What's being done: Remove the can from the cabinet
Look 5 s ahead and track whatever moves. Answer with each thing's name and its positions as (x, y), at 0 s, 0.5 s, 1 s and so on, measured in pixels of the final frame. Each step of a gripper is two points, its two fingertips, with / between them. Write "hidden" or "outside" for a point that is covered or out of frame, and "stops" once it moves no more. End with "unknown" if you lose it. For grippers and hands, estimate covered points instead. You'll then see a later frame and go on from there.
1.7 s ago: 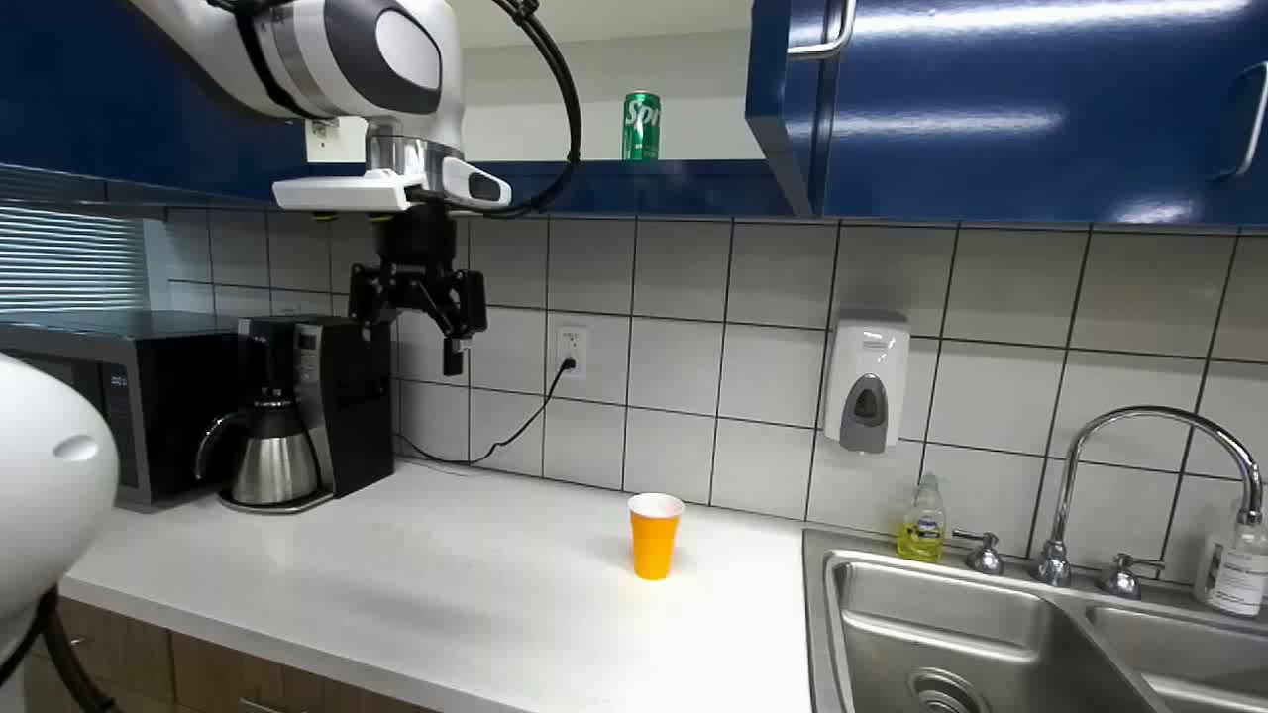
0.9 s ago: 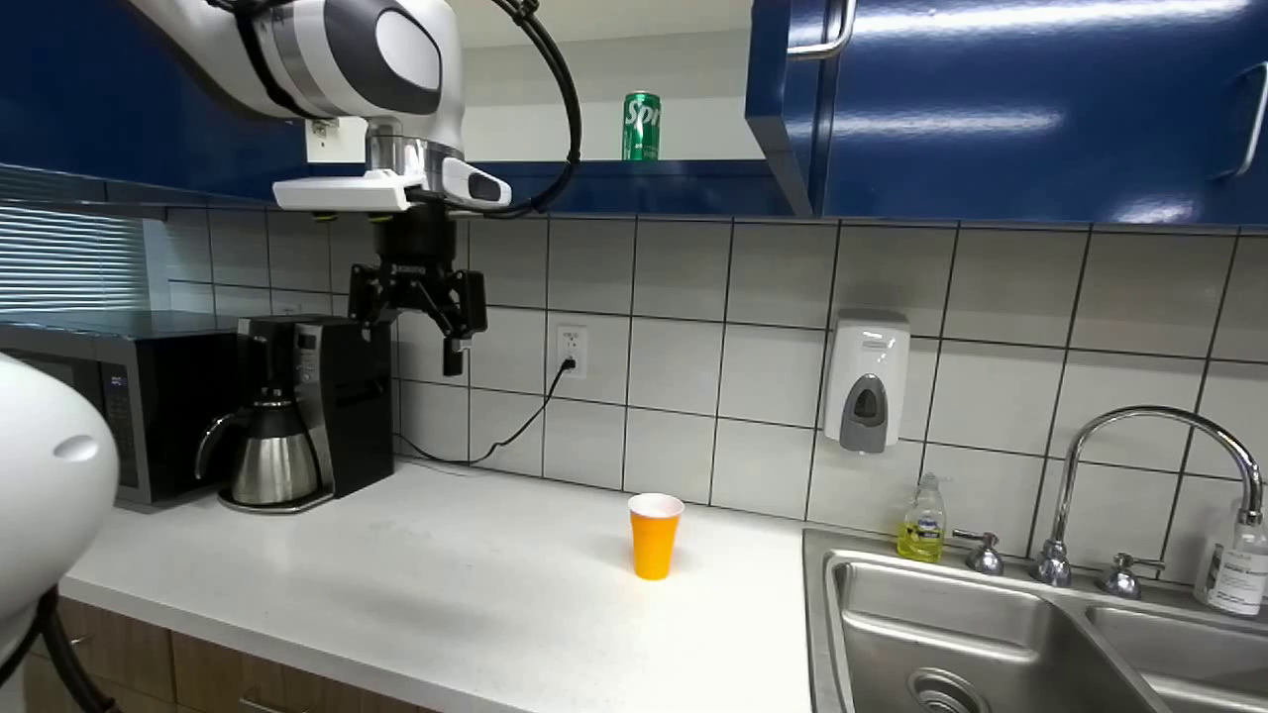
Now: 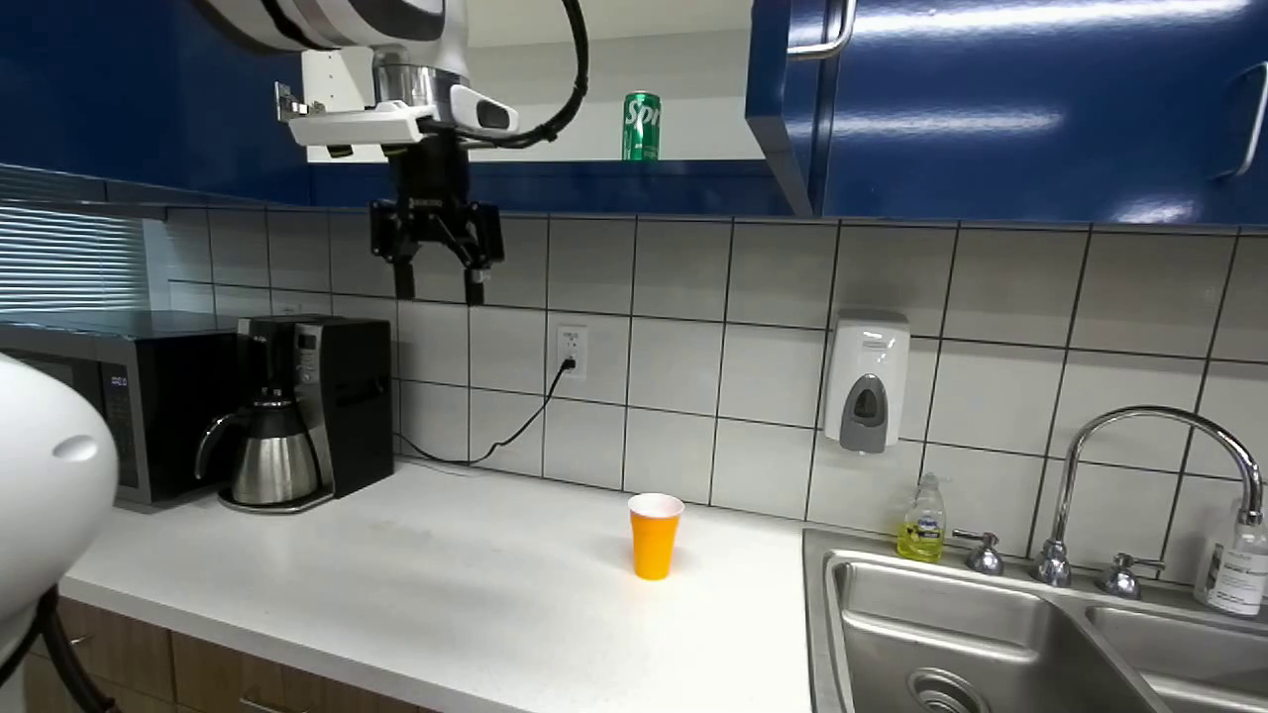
gripper: (476, 305)/(410, 300) (501, 254)/(438, 251) (533, 202)/(474, 200) (567, 180)/(511, 178) (592, 151)/(538, 151) (613, 132)/(560, 133) (630, 124)/(580, 125) (640, 126)/(592, 126) (652, 131)/(605, 130) stops

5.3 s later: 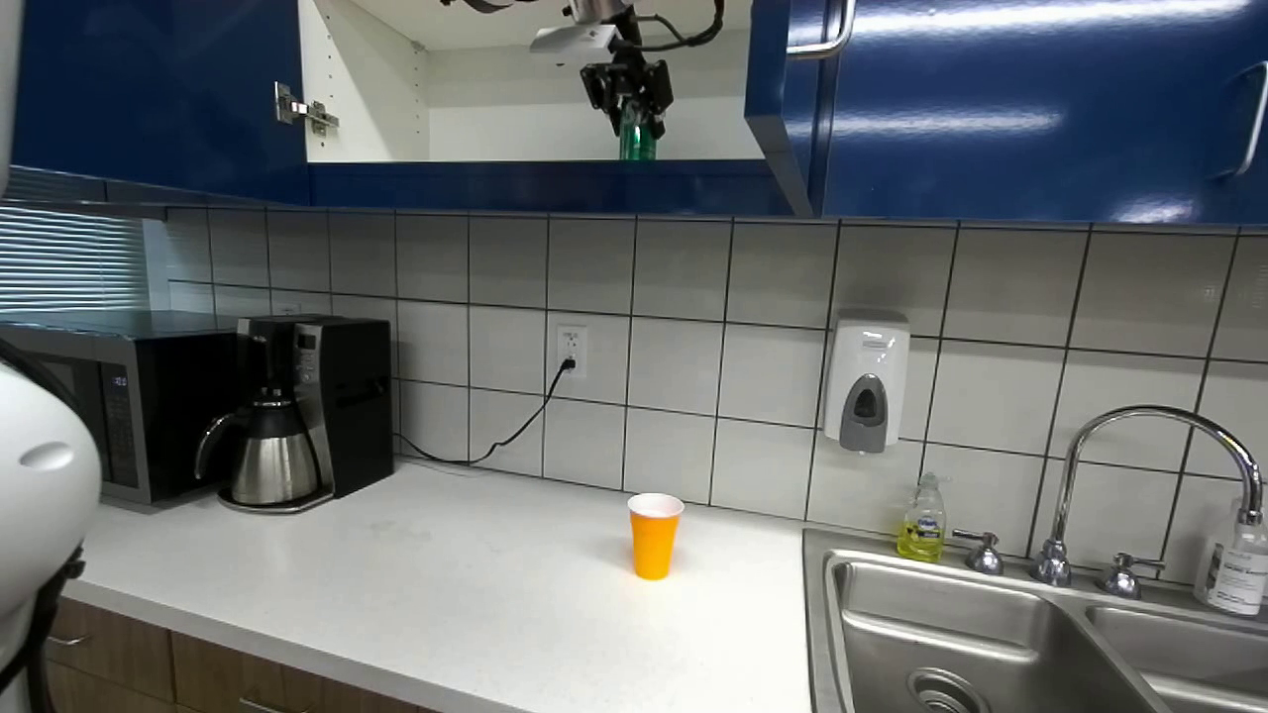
green Sprite can: (638, 129) (638, 130) (631, 125) (613, 112) (594, 99) (555, 112) (522, 132) (500, 175) (482, 225) (485, 281) (492, 337)
gripper: (660, 135)/(621, 134) (657, 138)/(628, 137) (652, 137)/(623, 137) (636, 114)/(606, 113) (617, 101)/(585, 100) (581, 117)/(548, 115) (549, 137)/(514, 134) (523, 180)/(487, 175) (509, 232)/(472, 224) (509, 292)/(473, 283) (516, 349)/(481, 339)

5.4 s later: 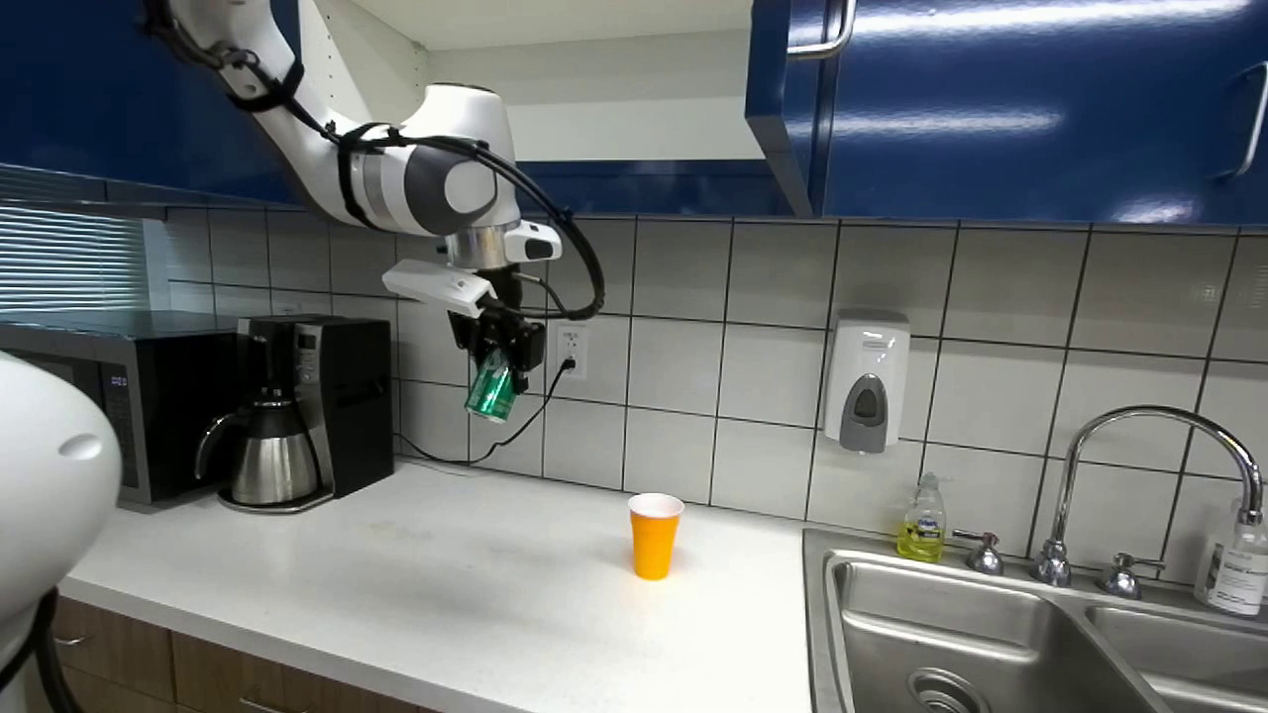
green Sprite can: (497, 382) (498, 418) (499, 454) (501, 487) (503, 515) (515, 532) (524, 531) (525, 536) (539, 518) stops
gripper: (521, 389)/(487, 379) (524, 427)/(492, 416) (523, 461)/(491, 449) (525, 493)/(494, 480) (526, 519)/(494, 507) (535, 537)/(503, 526) (545, 533)/(514, 522) (545, 534)/(514, 525) (558, 515)/(527, 508) (560, 513)/(530, 506) (560, 524)/(530, 516)

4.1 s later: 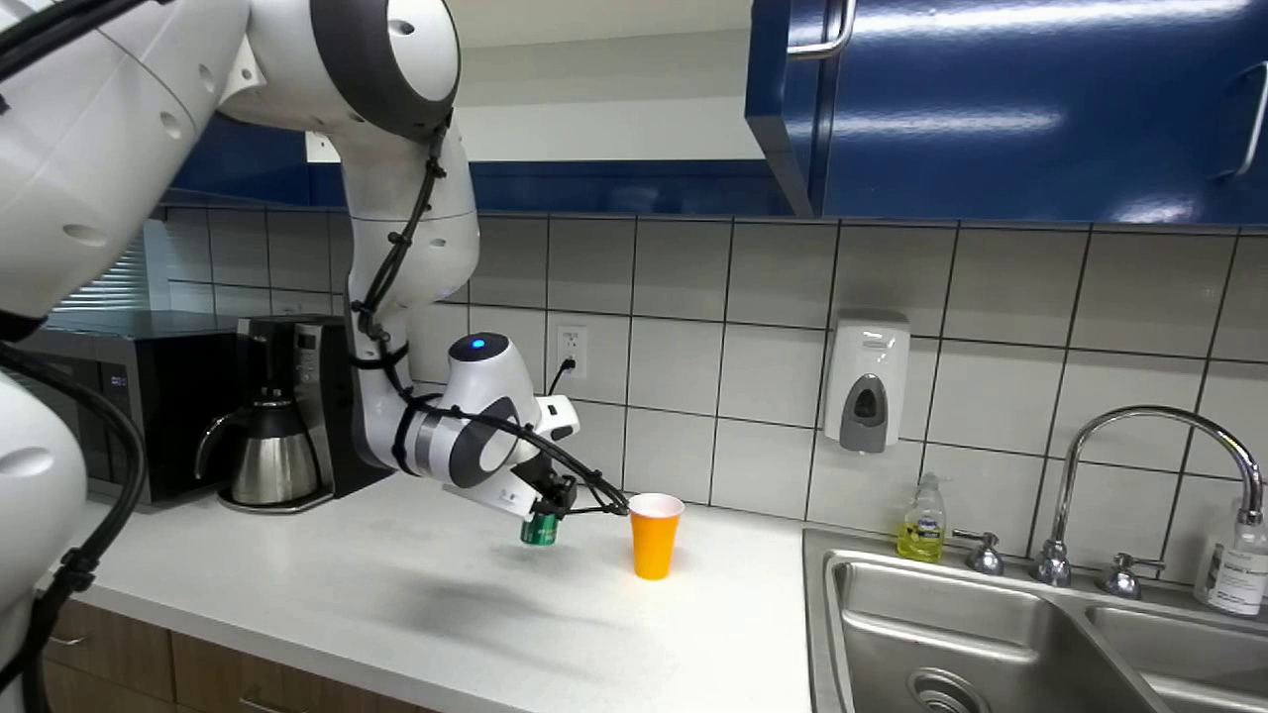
gripper: (559, 513)/(528, 505) (560, 515)/(530, 507) (560, 525)/(530, 516) (565, 525)/(535, 517) (566, 531)/(537, 523) (570, 529)/(530, 518) (569, 527)/(524, 514) (553, 521)/(505, 509) (537, 494)/(485, 483) (524, 455)/(469, 446) (496, 416)/(438, 408)

